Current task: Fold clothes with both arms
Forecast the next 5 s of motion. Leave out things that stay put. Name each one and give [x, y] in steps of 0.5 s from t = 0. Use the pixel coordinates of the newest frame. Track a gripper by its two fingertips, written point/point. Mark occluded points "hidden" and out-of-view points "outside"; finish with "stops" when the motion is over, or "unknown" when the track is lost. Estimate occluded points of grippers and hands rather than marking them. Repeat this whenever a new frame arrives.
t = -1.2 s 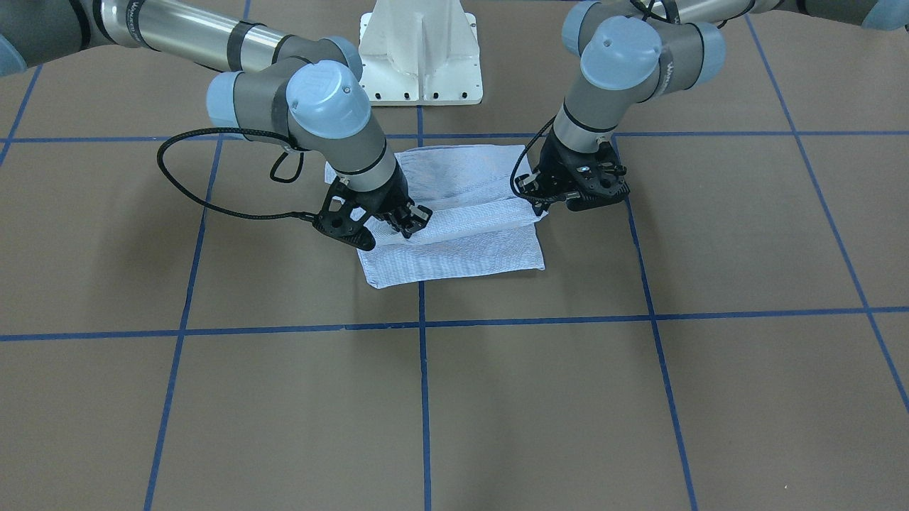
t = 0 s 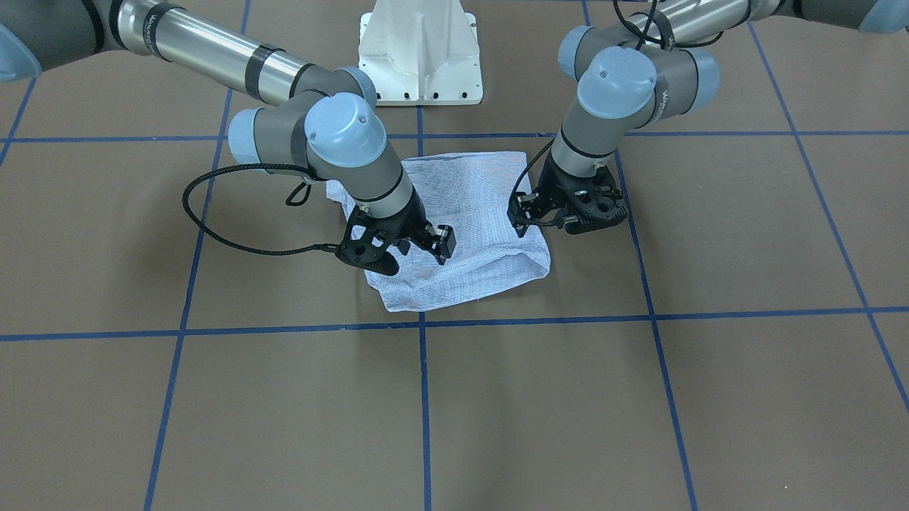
robot's left gripper: [554, 227]/[521, 234] [612, 240]/[564, 249] [677, 243]/[625, 250] [689, 243]/[637, 251] [712, 252]/[657, 258] [835, 265]/[770, 263] outside outside outside outside outside
robot's right gripper: [440, 261]/[409, 253] [472, 235]/[424, 237] [498, 240]/[450, 250] [493, 274]/[446, 285] [479, 298]/[427, 308] [319, 308]/[254, 323] [44, 271]/outside outside outside outside outside

